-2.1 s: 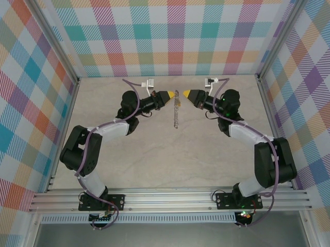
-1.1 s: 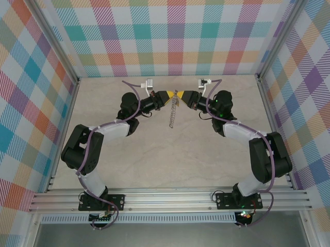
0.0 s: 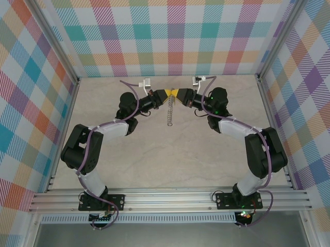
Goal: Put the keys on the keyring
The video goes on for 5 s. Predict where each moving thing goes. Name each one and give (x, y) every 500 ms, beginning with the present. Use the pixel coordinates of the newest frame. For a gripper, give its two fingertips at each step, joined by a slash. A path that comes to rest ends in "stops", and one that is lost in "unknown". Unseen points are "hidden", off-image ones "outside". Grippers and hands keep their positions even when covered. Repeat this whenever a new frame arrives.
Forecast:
large metal keyring with small rings: (171, 108) (172, 107) (174, 107) (172, 107) (171, 108) (177, 109) (179, 112) (172, 115) (171, 116) (174, 115) (174, 113)
key with yellow tag: (174, 100) (176, 100) (176, 101) (176, 102) (175, 103) (181, 105) (184, 108) (181, 110) stops
robot's left gripper: (172, 92)/(172, 92) (172, 92)/(172, 92) (172, 93)/(172, 93) (172, 93)/(172, 93) (172, 93)/(172, 93) (167, 94)/(169, 91) (167, 97)/(170, 97) (169, 98)/(171, 97) (171, 98)/(173, 98) stops
robot's right gripper: (172, 92)/(172, 93) (179, 89)/(179, 90) (178, 89)/(178, 91) (173, 93)/(173, 94) (173, 96)/(173, 96) (181, 98)/(181, 98) (180, 98)/(180, 98) (176, 103)/(176, 103) stops

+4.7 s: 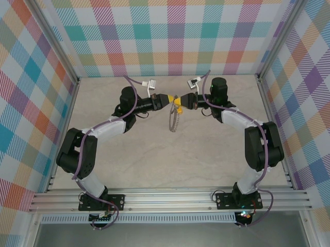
robot's right gripper: (175, 102)/(175, 102) (175, 101)/(175, 102) (180, 104)/(180, 105) (180, 106)/(180, 106) (174, 109)/(174, 110) (185, 111)/(185, 112) (186, 112)/(190, 112) (181, 111)/(186, 110) (177, 107)/(181, 106) (177, 108)/(177, 108) (173, 110)/(173, 110)

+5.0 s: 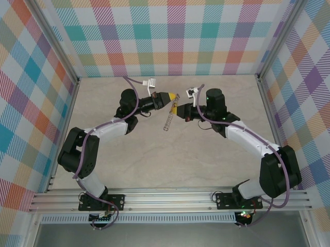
large metal keyring with small rings: (172, 112) (168, 110) (174, 111) (175, 111) (176, 111) (176, 111) (176, 114) (175, 117) stops
key with yellow tag: (174, 107) (171, 105) (176, 105) (177, 105) (178, 105) (178, 105) (179, 107) (178, 110) (177, 113) stops
robot's left gripper: (175, 96)/(175, 96) (175, 95)/(175, 95) (175, 96)/(175, 96) (175, 95)/(175, 95) (175, 94)/(175, 94) (176, 95)/(176, 95) (176, 94)/(176, 94) (168, 96)/(171, 95) (169, 99)/(170, 99) (172, 101)/(173, 101) (174, 103)/(175, 103)
robot's right gripper: (173, 110)/(173, 110) (169, 108)/(169, 108) (179, 111)/(182, 110) (185, 96)/(187, 96) (181, 94)/(183, 95) (176, 98)/(177, 98) (176, 98)/(176, 98) (178, 98)/(178, 98) (176, 108)/(176, 108) stops

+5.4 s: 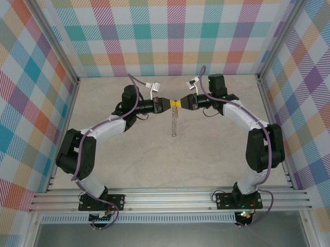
robot's right gripper: (176, 105)/(176, 105) (177, 105)/(178, 105) (186, 107)/(188, 108) (185, 113)/(189, 113) (180, 115)/(185, 114) (181, 114)/(181, 114) (178, 118)/(178, 118) (175, 120)/(178, 119) (191, 104)/(193, 104) (183, 106)/(185, 106) (184, 103)/(185, 104)

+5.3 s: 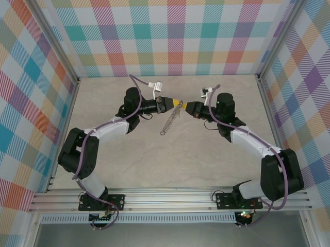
robot's right gripper: (183, 106)/(184, 106) (190, 99)/(192, 100) (181, 100)/(182, 101) (181, 101)/(182, 101) (180, 102)/(182, 103) (180, 102)/(180, 102) (184, 101)/(185, 101) (182, 102)/(184, 102) (180, 103)/(182, 104) (180, 101)/(181, 102) (180, 100)/(181, 100)

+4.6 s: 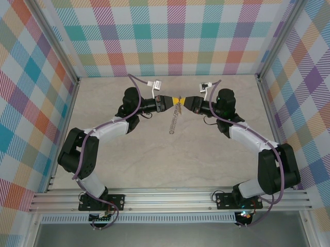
large metal keyring with small rings: (175, 116) (176, 115) (180, 118) (181, 118) (179, 118) (182, 121) (184, 122) (183, 121) (182, 121) (182, 117) (183, 112)
key with yellow tag: (180, 109) (179, 108) (180, 109) (181, 109) (183, 111) (184, 114) (186, 115) (186, 114) (186, 113) (187, 110) (187, 105)
robot's left gripper: (179, 101)/(179, 101) (179, 100)/(179, 100) (179, 100)/(179, 100) (181, 100)/(181, 100) (181, 102)/(181, 102) (184, 105)/(184, 105) (184, 105)/(184, 105) (185, 106)/(185, 106) (184, 105)/(184, 105) (160, 86)/(174, 90) (152, 78)/(170, 81)
robot's right gripper: (180, 101)/(181, 102) (180, 100)/(181, 100) (180, 99)/(180, 100) (185, 96)/(187, 97) (190, 98)/(191, 98) (185, 102)/(186, 102) (184, 104)/(185, 103) (185, 106)/(186, 105) (186, 106)/(186, 106) (191, 105)/(191, 105) (191, 100)/(192, 99)

